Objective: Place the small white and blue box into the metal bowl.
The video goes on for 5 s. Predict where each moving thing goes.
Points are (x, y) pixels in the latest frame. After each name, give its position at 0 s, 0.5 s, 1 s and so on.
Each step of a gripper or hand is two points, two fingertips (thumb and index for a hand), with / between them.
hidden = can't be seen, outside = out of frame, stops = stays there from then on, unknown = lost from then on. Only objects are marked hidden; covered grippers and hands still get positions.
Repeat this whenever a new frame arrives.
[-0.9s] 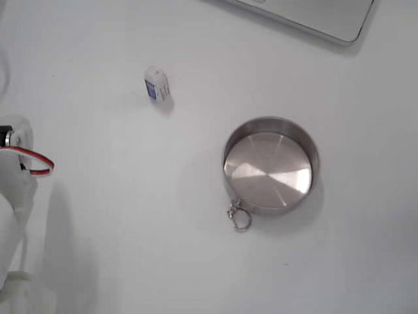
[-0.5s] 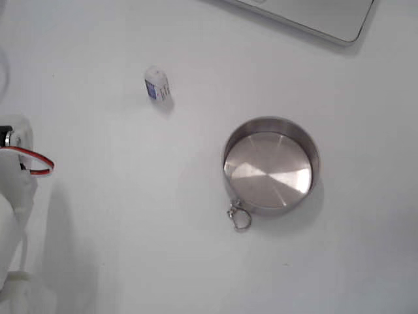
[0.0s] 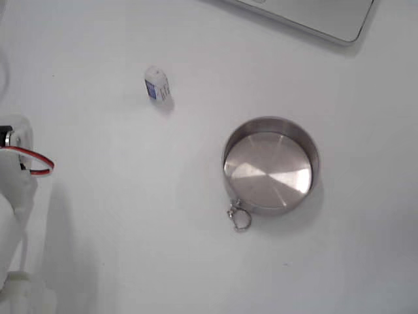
white robot gripper: (18, 118)/(25, 119) (18, 118)/(25, 119) (18, 118)/(25, 119) (37, 94)/(44, 96) (68, 80)/(75, 83) (97, 84)/(104, 87) (127, 87)/(133, 90) (139, 69)/(176, 77) (144, 74)/(194, 84) (137, 60)/(184, 67) (145, 66)/(176, 70)

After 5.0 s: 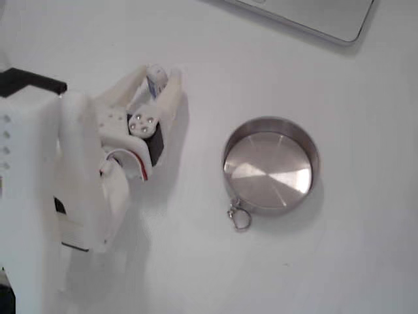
small white and blue box: (158, 82) (154, 87) (168, 77) (195, 97) (250, 135) (270, 158) (248, 164) (249, 166) stops
white robot gripper: (145, 66)/(176, 70) (144, 74)/(170, 77) (167, 60)/(185, 64) (201, 75)/(216, 84) (259, 117)/(276, 127) (282, 136)/(297, 150) (266, 125)/(278, 135) (121, 61)/(133, 65) outside outside (17, 122)/(24, 124)
human hand: outside outside outside outside outside outside outside outside (396, 66)/(391, 41) (408, 165)/(397, 145) outside

